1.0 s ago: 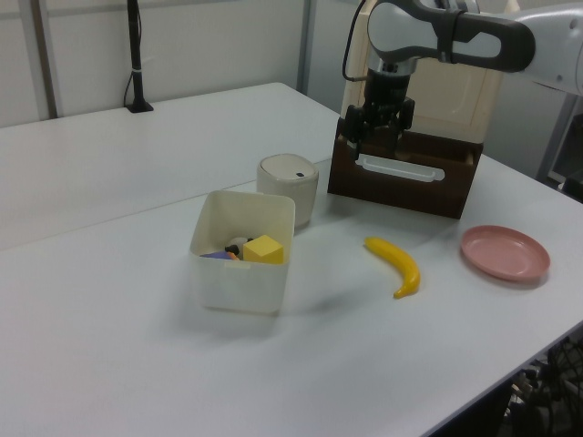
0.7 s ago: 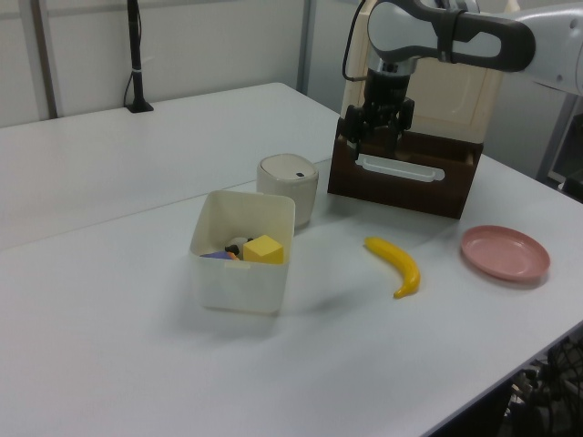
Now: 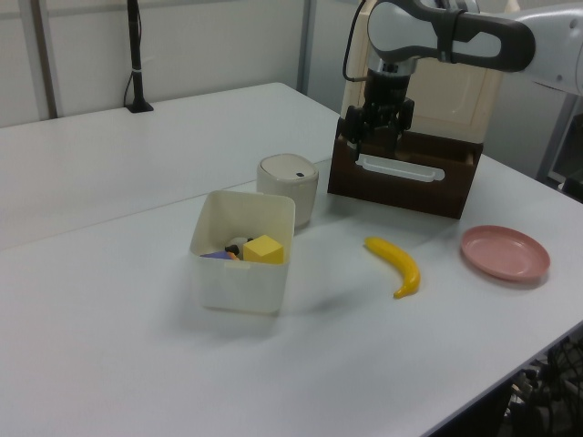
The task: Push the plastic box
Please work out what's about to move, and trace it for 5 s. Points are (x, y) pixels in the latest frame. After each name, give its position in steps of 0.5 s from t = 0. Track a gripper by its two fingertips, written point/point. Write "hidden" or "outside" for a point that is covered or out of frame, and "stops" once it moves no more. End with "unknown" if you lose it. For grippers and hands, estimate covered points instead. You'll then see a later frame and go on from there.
white plastic box with toys: (242, 251) (242, 251) (242, 251) (242, 251) (242, 251) (242, 251) (242, 251) (238, 250) (224, 249) stops
gripper: (389, 151)/(355, 159) (389, 152)/(355, 159) (388, 152)/(355, 160) (388, 155)/(360, 166) (375, 168)/(366, 184) (333, 191)/(330, 211) (312, 212)/(312, 234) (294, 219)/(294, 243) (284, 226)/(281, 252) (291, 213)/(286, 238) (366, 161)/(344, 179)

